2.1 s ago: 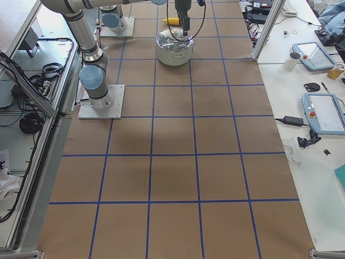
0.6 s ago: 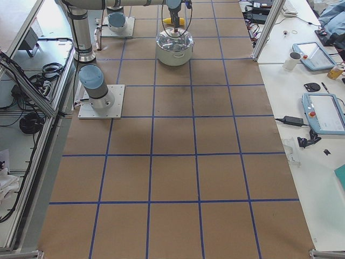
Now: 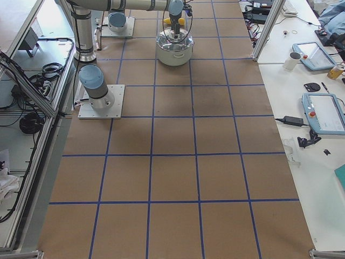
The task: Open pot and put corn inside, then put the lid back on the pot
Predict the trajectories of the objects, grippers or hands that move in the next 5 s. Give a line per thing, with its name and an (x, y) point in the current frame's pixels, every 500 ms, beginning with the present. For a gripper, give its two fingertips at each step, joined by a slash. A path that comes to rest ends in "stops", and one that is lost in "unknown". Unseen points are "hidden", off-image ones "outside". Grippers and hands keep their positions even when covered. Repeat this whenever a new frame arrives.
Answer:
glass pot lid: (175, 39) (175, 39) (175, 39) (175, 39) (177, 37) (180, 34) (183, 35) (188, 51) (192, 66) stops
robot's left gripper: (178, 7)/(175, 12) (177, 12)/(175, 17) (177, 16)/(175, 21) (176, 19)/(175, 21) (174, 14)/(173, 17) (176, 2)/(176, 4) outside (176, 5)/(176, 7) (172, 16)/(173, 18) (174, 28)/(174, 30) (177, 34)/(177, 36)
robot's right gripper: (173, 30)/(176, 38) (176, 30)/(178, 38) (175, 31)/(178, 39) (174, 31)/(177, 39) (174, 32)/(175, 37) (175, 31)/(176, 36) (184, 25)/(185, 30) (193, 38)/(195, 44) (194, 56)/(196, 63) stops

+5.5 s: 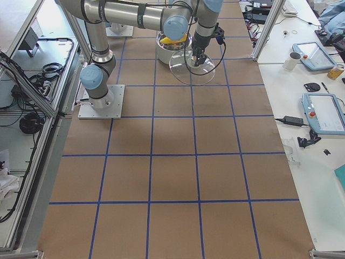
glass pot lid: (192, 67) (192, 66) (191, 65) (189, 54) (184, 43) (177, 35) stops
yellow corn cob: (174, 39) (174, 43) (175, 47) stops
robot's left gripper: (177, 37)/(177, 39) (177, 37)/(177, 39) (177, 31)/(178, 37) (182, 13)/(184, 20) outside outside outside outside outside stops
robot's right gripper: (194, 59)/(197, 66) (194, 58)/(196, 65) (193, 57)/(196, 64) (192, 46)/(193, 53) (186, 32)/(188, 38) (178, 28)/(180, 33) (177, 28)/(179, 33) stops

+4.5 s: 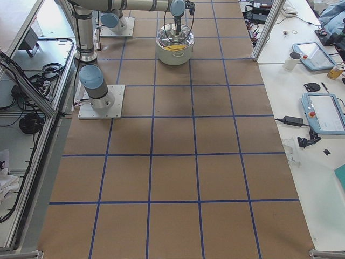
robot's right gripper: (176, 29)/(177, 34) (176, 30)/(177, 35) (176, 31)/(176, 36) (175, 31)/(176, 36) (175, 31)/(176, 36) (175, 30)/(177, 37) (180, 26)/(182, 36) (187, 25)/(191, 35) stops

